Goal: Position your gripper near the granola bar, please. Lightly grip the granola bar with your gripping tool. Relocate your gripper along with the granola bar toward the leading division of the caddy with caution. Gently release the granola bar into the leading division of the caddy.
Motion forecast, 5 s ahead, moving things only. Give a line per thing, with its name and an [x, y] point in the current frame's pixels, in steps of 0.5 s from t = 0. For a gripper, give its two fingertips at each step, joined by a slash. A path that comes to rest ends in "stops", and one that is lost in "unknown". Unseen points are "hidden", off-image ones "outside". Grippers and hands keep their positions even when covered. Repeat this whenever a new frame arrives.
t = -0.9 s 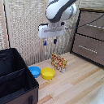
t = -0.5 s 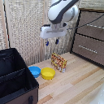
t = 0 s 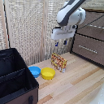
yellow granola bar box: [59, 63] [59, 63] [59, 63] [59, 63] [59, 63] [59, 59] [61, 50] [63, 40] [63, 33] [56, 32] [49, 33]
gripper: [65, 44]/[57, 45] [65, 50]/[57, 51] [62, 55]/[55, 57] [63, 60]/[56, 62] [61, 61]/[58, 62] [60, 58]/[58, 59] [63, 49]/[60, 49] [64, 38]/[62, 39] [64, 31]/[61, 30] [59, 30]/[56, 30] [52, 31]/[49, 30]

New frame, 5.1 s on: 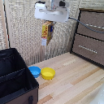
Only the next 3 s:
yellow granola bar box: [47, 33] [41, 34] [31, 42] [22, 49] [14, 62] [8, 72] [13, 73]
gripper: [50, 31]/[48, 30] [44, 32]/[41, 31] [36, 35]/[33, 34] [27, 45]/[24, 43] [18, 56]/[15, 54] [11, 67]/[8, 65] [17, 67]/[14, 65]

